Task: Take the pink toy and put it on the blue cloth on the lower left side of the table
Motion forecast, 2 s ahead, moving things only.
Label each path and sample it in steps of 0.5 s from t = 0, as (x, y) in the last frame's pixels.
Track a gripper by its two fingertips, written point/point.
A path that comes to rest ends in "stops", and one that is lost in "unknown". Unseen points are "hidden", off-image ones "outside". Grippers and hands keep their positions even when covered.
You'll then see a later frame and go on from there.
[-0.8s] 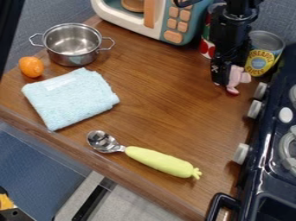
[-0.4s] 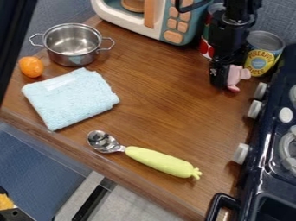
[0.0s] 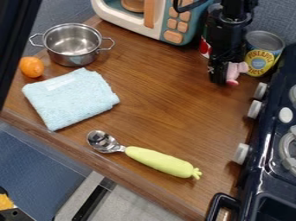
pink plush toy: (229, 72) (201, 70) (173, 68) (139, 74) (100, 85)
black robot gripper: (219, 84)/(227, 73) (192, 82)/(200, 71) (165, 79)/(173, 69) (131, 86)/(138, 75) (93, 98)/(99, 86)

